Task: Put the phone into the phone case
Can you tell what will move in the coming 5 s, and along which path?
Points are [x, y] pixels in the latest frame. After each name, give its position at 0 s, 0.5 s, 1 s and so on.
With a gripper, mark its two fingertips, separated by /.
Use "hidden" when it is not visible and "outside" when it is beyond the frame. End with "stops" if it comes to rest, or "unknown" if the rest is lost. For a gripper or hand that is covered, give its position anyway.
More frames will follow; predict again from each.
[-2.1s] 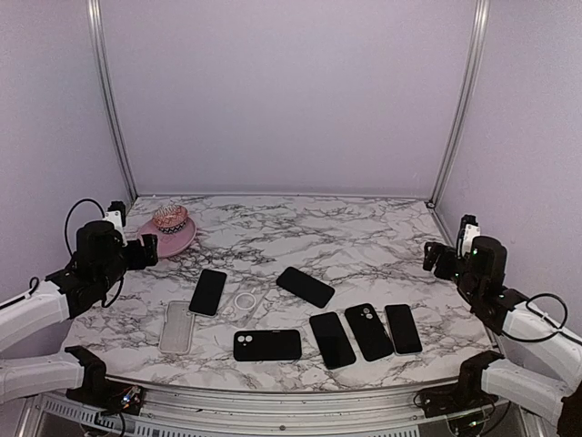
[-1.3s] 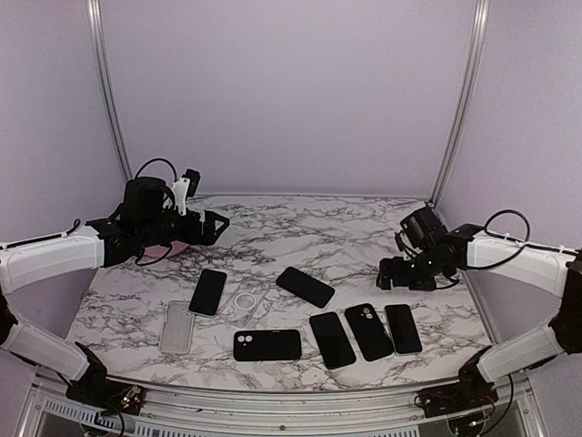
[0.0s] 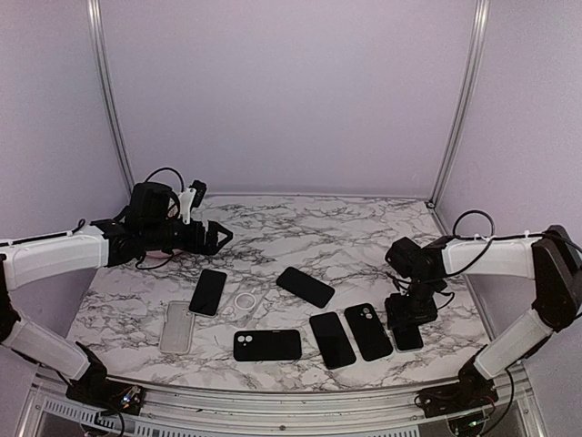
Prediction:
silver-edged black phone: [404, 326] [336, 277] [297, 268] [287, 251] [276, 221] [275, 206] [277, 234] [275, 282] [256, 263] [232, 254] [193, 272]
robot's left gripper: [204, 230]/[231, 236] [240, 229]/[260, 235] [277, 247]/[285, 248] [281, 249]/[282, 249] [258, 215]/[259, 216] [256, 210]/[256, 211] [250, 218]/[261, 247] [257, 249]/[258, 284] [263, 285]/[263, 287] [224, 251]/[226, 253] [190, 283]/[192, 283]
robot's right gripper: [389, 326]/[415, 323] [335, 283]/[358, 269] [281, 268]/[302, 244] [283, 266]/[304, 241] [308, 248]/[331, 221] [302, 224]/[305, 214] [311, 234]/[312, 231] [304, 282]/[304, 278] [295, 277]/[295, 273] [292, 255]/[310, 231] [261, 329]/[270, 313]

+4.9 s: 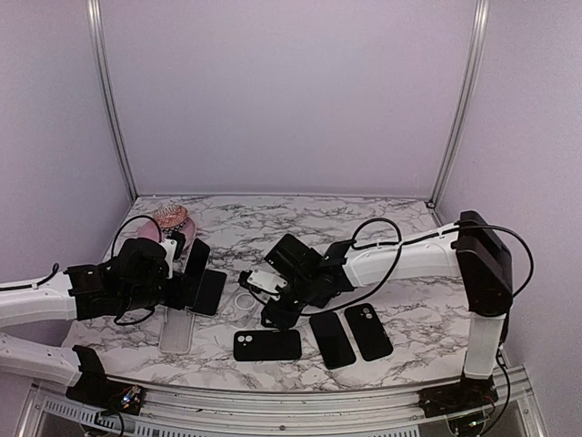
silver-edged black phone: [194, 273] [189, 269] [191, 258] [199, 255] [221, 260] [256, 269] [276, 286] [280, 311] [278, 333] [279, 337] [280, 340]
black phone case: [267, 345] [268, 345] [272, 342] [281, 343] stops
robot's left gripper: [191, 283]/[193, 283] [187, 279]/[189, 279] [190, 267]/[191, 268] [198, 265]/[200, 265] [214, 272]/[215, 273] [258, 287]/[259, 289] [276, 290]/[279, 296] [230, 295]/[241, 296] [237, 322]/[247, 322] [241, 329]/[251, 330] [246, 327]/[255, 328]
robot's right gripper: [263, 325]/[273, 308] [259, 338]/[264, 328] [281, 331]/[281, 331] [295, 337]/[297, 336] [270, 311]/[308, 299] [278, 266]/[281, 244] [286, 266]/[285, 264] [286, 303]/[285, 301] [282, 319]/[281, 317] [281, 325]/[281, 323] [283, 330]/[282, 327]

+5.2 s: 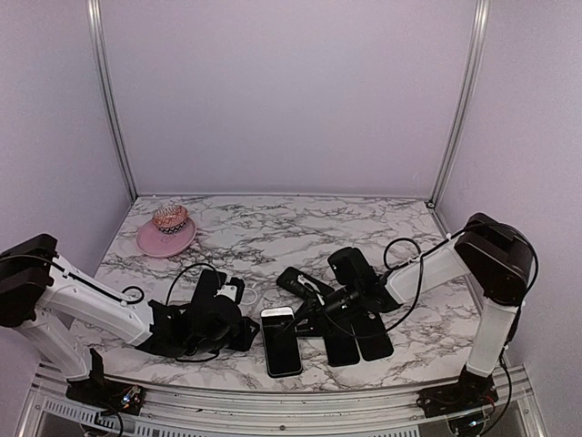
robot's left gripper: [249, 326]/[258, 327] [250, 326]/[261, 328] [246, 327]/[258, 330] [240, 339]/[249, 343] [248, 351]/[255, 356] [257, 360]/[262, 366] [252, 296]/[259, 301] [263, 299]/[266, 303] [265, 311]/[268, 315] [264, 310]/[268, 314] [239, 289]/[250, 297]
robot's right gripper: [286, 334]/[286, 329] [287, 332]/[291, 324] [284, 329]/[292, 316] [291, 340]/[301, 333] [290, 348]/[298, 345] [289, 363]/[298, 360] [301, 370]/[306, 367] [302, 382]/[302, 382] [293, 377]/[293, 377] [291, 378]/[296, 376] [304, 356]/[317, 349]

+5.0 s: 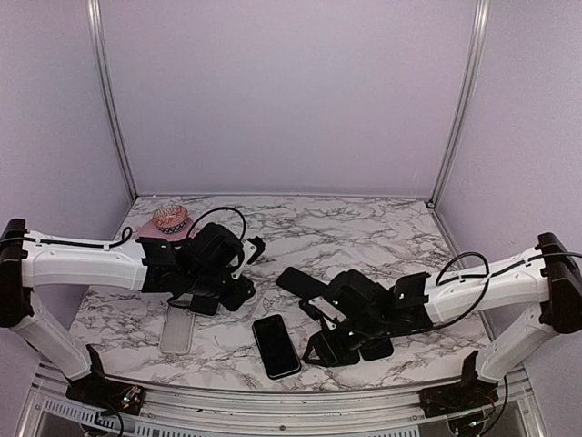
robot's left gripper: [242, 285]/[253, 293] [234, 331]/[240, 337] [260, 300]/[265, 304] [267, 309]/[271, 313] [267, 314]/[270, 317] [249, 304]/[256, 312] [237, 327]/[243, 334] [242, 335]/[248, 341] [237, 329]/[242, 333] [243, 332]/[246, 334] [246, 319]/[254, 323]
robot's right gripper: [304, 361]/[318, 353] [299, 355]/[307, 350] [301, 380]/[303, 378] [295, 374]/[296, 373] [294, 374]/[296, 373] [299, 377]/[310, 370] [295, 352]/[303, 347] [290, 360]/[295, 357] [284, 330]/[294, 324] [268, 322]/[275, 318] [271, 323]/[279, 318]

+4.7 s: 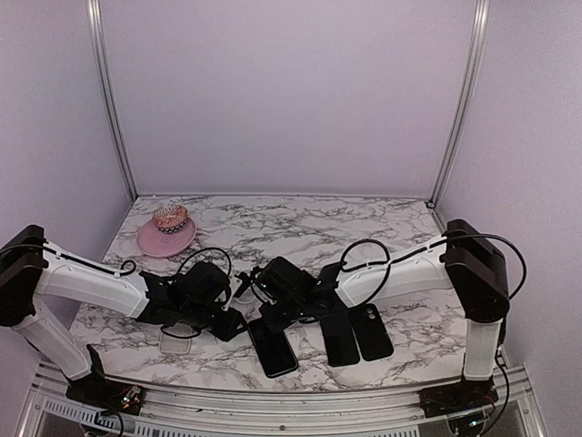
silver-edged black phone: [273, 347] [273, 347] [273, 347] [273, 347] [274, 347] [273, 314] [273, 300] [264, 314] [258, 328] stops
black phone case: [273, 348] [273, 348] [273, 348] [273, 348] [274, 348] [273, 315] [273, 301] [264, 315] [258, 328] stops
robot's left gripper: [240, 324]/[247, 328] [255, 319]/[260, 321] [232, 303]/[246, 310] [222, 288]/[239, 295] [222, 291]/[240, 299] [239, 288]/[261, 294] [263, 275]/[264, 275] [257, 304]/[258, 306] [260, 317]/[260, 320] stops
robot's right gripper: [267, 321]/[274, 316] [284, 328]/[295, 322] [258, 355]/[292, 336] [256, 360]/[289, 342] [260, 357]/[287, 342] [270, 334]/[296, 316] [258, 312]/[285, 291] [283, 316]/[307, 286] [274, 325]/[276, 300] [269, 317]/[269, 315] [272, 315]/[272, 308]

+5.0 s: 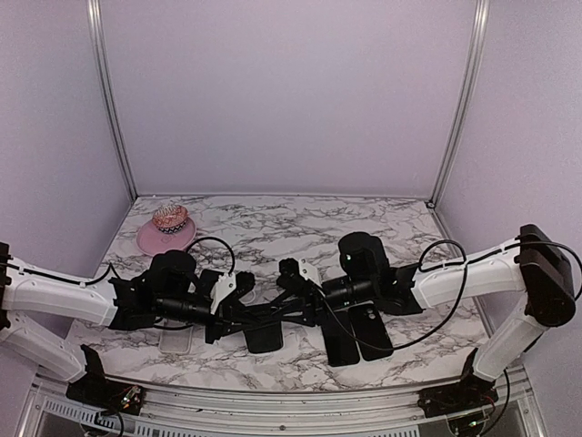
silver-edged black phone: [262, 328] [263, 324] [297, 290] [357, 249] [383, 267] stops
black phone case: [262, 328] [263, 324] [297, 290] [357, 249] [383, 268] stops
black phone: [339, 339] [339, 339] [339, 339] [339, 339] [339, 339] [339, 339] [339, 339] [339, 339] [332, 336] [317, 326] [312, 324]
robot's left gripper: [259, 319]/[259, 322] [259, 317]/[259, 320] [250, 282]/[259, 311] [231, 259]/[254, 282] [229, 262]/[253, 285] [227, 257]/[253, 279] [226, 262]/[253, 285] [227, 264]/[254, 287] [227, 263]/[254, 286] [238, 273]/[264, 292] [274, 301]/[294, 309]
robot's right gripper: [273, 317]/[272, 306] [274, 325]/[274, 320] [293, 298]/[293, 295] [384, 250]/[386, 250] [388, 262]/[393, 263] [385, 263]/[408, 259] [311, 332]/[344, 319] [320, 359]/[357, 349] [323, 357]/[350, 350] [314, 348]/[339, 338] [311, 348]/[335, 335]

